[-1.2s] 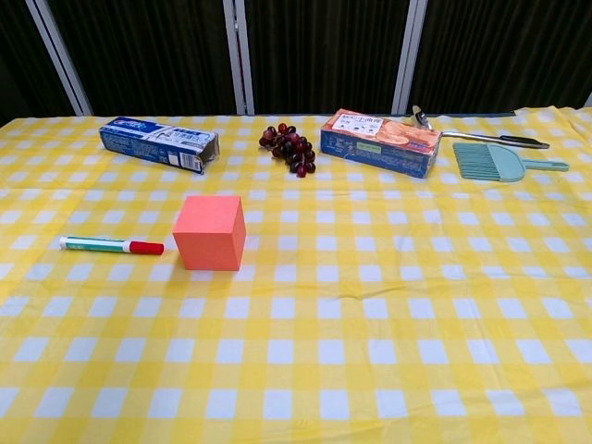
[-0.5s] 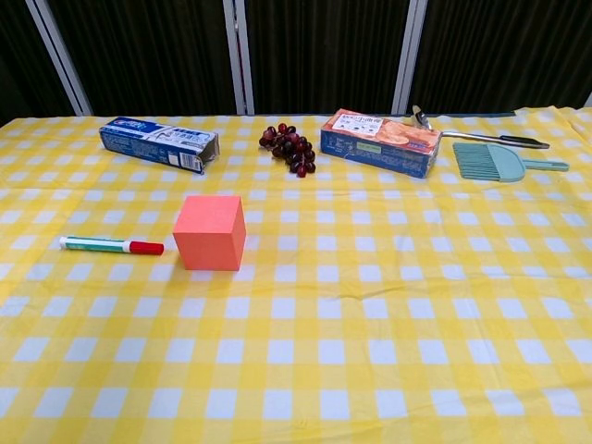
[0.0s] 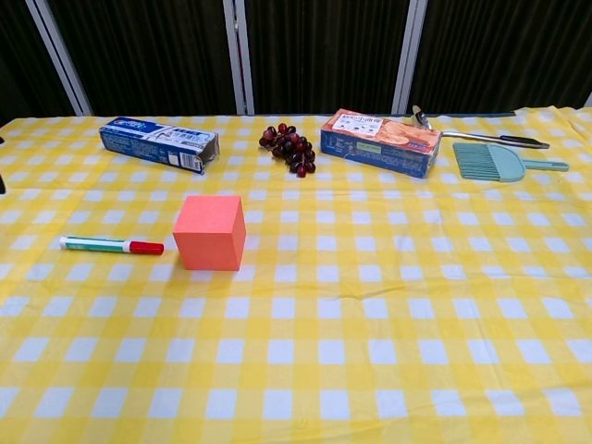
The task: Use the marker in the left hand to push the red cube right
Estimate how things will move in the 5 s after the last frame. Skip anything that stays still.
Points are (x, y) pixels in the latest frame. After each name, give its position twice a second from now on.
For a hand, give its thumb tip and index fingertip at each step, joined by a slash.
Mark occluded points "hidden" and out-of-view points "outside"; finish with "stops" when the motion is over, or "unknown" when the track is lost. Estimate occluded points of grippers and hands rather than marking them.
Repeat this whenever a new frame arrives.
marker with red cap: (112, 245) (112, 245) (112, 245) (113, 246) (116, 244) (122, 232) (150, 239) (194, 239) (232, 243) (256, 247) (276, 247)
red cube: (210, 232) (210, 232) (210, 232) (210, 232) (210, 232) (212, 232) (227, 234) (273, 239) (313, 245) (339, 249) (361, 250)
left robot hand: (0, 225)/(3, 191) (67, 243)/(81, 213) (88, 248)/(99, 226) (98, 254)/(105, 236) (102, 251)/(107, 237) (110, 240)/(114, 227) (140, 248)/(144, 234) (182, 248)/(186, 234) (216, 251)/(220, 237) (238, 254)/(241, 240) (258, 255)/(261, 241)

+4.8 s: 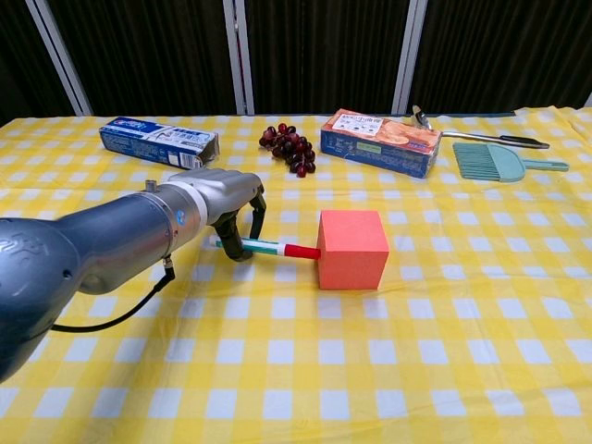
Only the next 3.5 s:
marker with red cap: (267, 247) (289, 247) (320, 253) (340, 250) (369, 252) (379, 247) (355, 246) (293, 233)
red cube: (352, 250) (375, 251) (408, 253) (427, 252) (455, 252) (467, 248) stops
left robot hand: (249, 255)/(253, 241) (271, 255)/(275, 241) (301, 260)/(305, 244) (319, 258)/(324, 243) (345, 260)/(351, 243) (355, 257)/(361, 239) (332, 255)/(338, 238) (275, 241)/(278, 226)

